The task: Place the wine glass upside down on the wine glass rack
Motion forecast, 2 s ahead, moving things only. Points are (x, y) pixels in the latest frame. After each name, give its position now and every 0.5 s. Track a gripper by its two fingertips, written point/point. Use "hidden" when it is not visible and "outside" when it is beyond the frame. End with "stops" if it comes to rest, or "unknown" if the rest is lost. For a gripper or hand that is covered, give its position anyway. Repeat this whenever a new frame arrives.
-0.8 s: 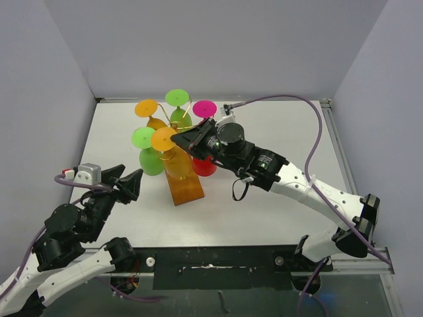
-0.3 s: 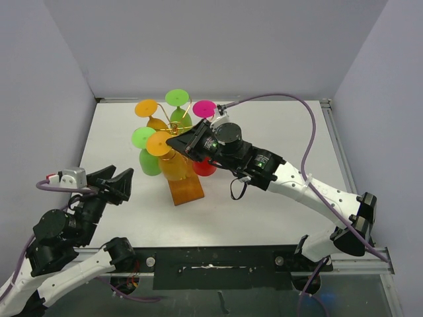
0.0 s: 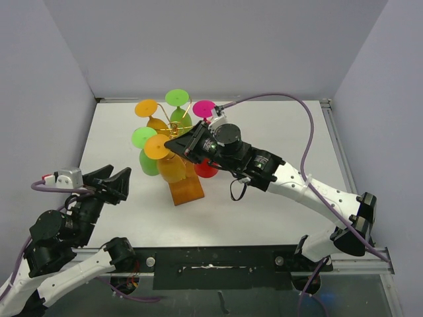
orange plastic wine glass: (167, 160) (171, 162) (177, 165) stops
robot's right gripper: (167, 144)/(167, 144) (171, 147)/(171, 147) (179, 145)/(179, 145) (178, 143)/(183, 148) (182, 146)/(194, 154)

